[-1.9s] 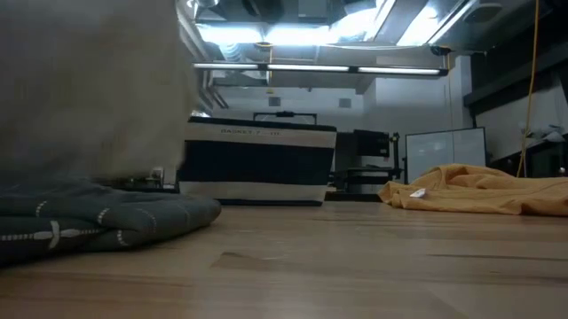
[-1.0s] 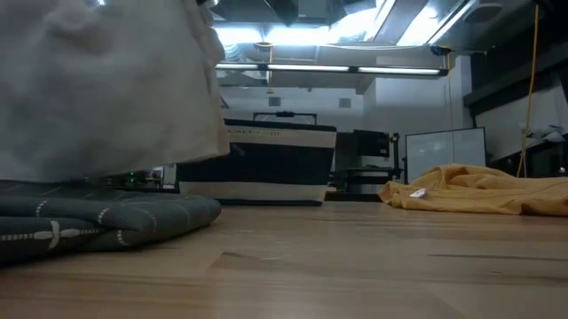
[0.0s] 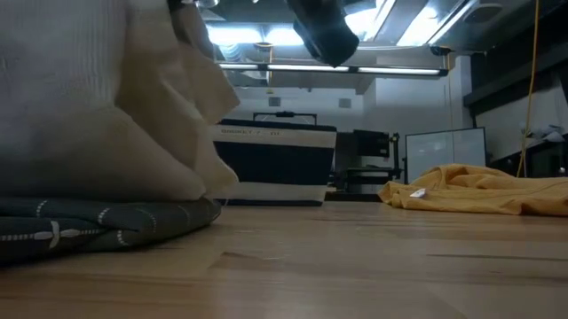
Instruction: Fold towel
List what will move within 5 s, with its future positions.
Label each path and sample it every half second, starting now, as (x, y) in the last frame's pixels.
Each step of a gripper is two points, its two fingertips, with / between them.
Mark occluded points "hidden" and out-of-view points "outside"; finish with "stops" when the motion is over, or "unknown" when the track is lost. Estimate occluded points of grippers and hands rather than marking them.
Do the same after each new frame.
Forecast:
white towel: (105, 106) (91, 132) (86, 144) (85, 150) (85, 149) (85, 149) (83, 152) (75, 166) (66, 180) (60, 180) (59, 167)
dark patterned towel: (93, 220) (92, 223) (91, 224) (90, 224) (90, 224) (90, 224) (89, 224) (86, 222) (83, 219) stops
right gripper: (92, 38)/(98, 45) (18, 65)/(64, 95) (44, 57)/(110, 123) (111, 85)/(178, 146) outside outside outside outside outside (12, 186)/(24, 191) (4, 140)/(16, 146)

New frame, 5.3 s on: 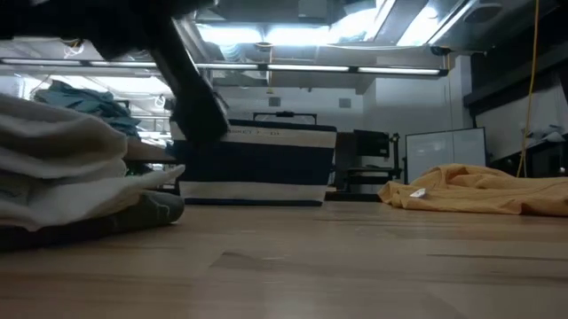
white towel: (59, 165) (59, 154) (57, 156) (55, 158) (44, 166) (40, 166) (43, 166) (43, 166) (43, 166) (46, 165) (49, 165)
dark patterned towel: (80, 220) (77, 217) (77, 217) (77, 217) (67, 211) (60, 206) (62, 206) (62, 206) (62, 206) (65, 205) (67, 204)

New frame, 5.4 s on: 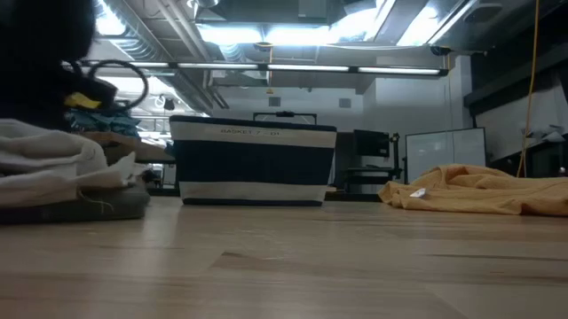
white towel: (51, 165) (64, 166) (69, 166) stops
dark patterned towel: (69, 203) (81, 200) stops
left gripper: (31, 179)/(37, 179) (79, 172)/(85, 171) (110, 121)/(115, 121) (119, 67)/(123, 66) outside (216, 50)/(271, 34) (234, 69)/(310, 50) (242, 73)/(323, 54) (242, 72)/(323, 55) (241, 73)/(322, 58) (239, 76)/(321, 60)
right gripper: outside outside outside outside outside (435, 32)/(438, 33) (438, 71)/(442, 73) (427, 111)/(433, 113) (427, 139)/(434, 141) (447, 155)/(458, 152) (446, 168)/(459, 163)

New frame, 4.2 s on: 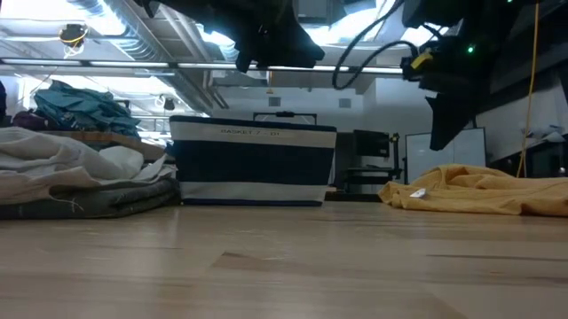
right gripper: (431, 149)/(438, 150) (457, 159)/(470, 153) (439, 173)/(451, 169) (437, 194)/(449, 190) (443, 202)/(453, 196) (435, 198)/(441, 193) (426, 197)/(432, 191) (425, 199)/(434, 193) (429, 202)/(439, 196) (434, 204)/(446, 197) (438, 203)/(452, 198)

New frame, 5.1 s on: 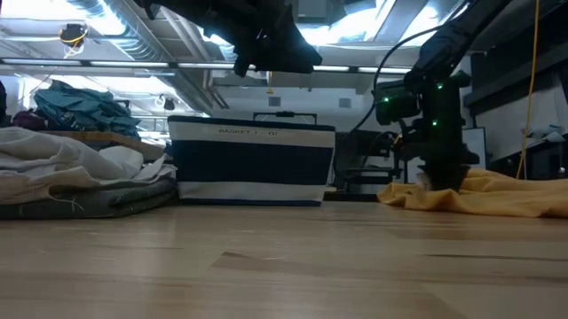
yellow towel: (480, 196) (482, 196) (477, 197) (476, 195) (477, 198) (478, 201) (475, 199) (476, 200) (488, 173) (443, 141) (409, 128)
striped fabric basket: (251, 161) (251, 161) (251, 161) (251, 161) (251, 161) (248, 161) (240, 161) (234, 161) stops
left gripper: (240, 76)/(320, 61) (236, 80)/(314, 74) (217, 98)/(290, 108) (218, 98)/(290, 110) (218, 97)/(290, 110) (218, 97)/(290, 110) (218, 97)/(290, 110) (218, 97)/(290, 110) (218, 98)/(290, 110) (215, 92)/(282, 108) (209, 65)/(273, 72)
right gripper: (438, 203)/(453, 198) (440, 203)/(456, 198) (414, 199)/(432, 191) (426, 194)/(468, 188) (428, 196)/(474, 187) (435, 198)/(478, 184) (450, 181)/(490, 179) (463, 183)/(488, 180) (485, 122)/(498, 118) outside outside

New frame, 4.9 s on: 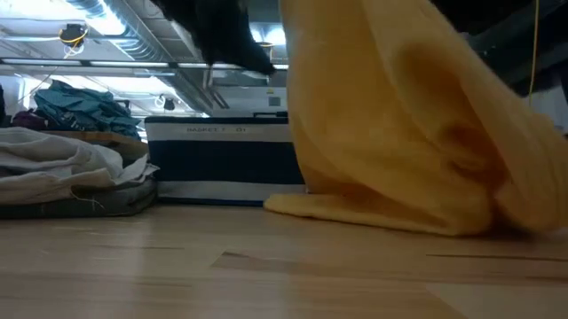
yellow towel: (406, 131) (422, 115) (426, 113) (425, 113) (420, 112) (415, 111) (414, 111) (411, 110) (399, 107) (377, 104) (372, 100)
left gripper: (209, 65)/(273, 72) outside (253, 24)/(282, 14) (283, 68)/(315, 69) (288, 97)/(321, 95) (288, 122)/(321, 115) (290, 130)/(318, 123) (290, 125)/(299, 122) (255, 62)/(262, 60) (222, 20)/(228, 17) outside

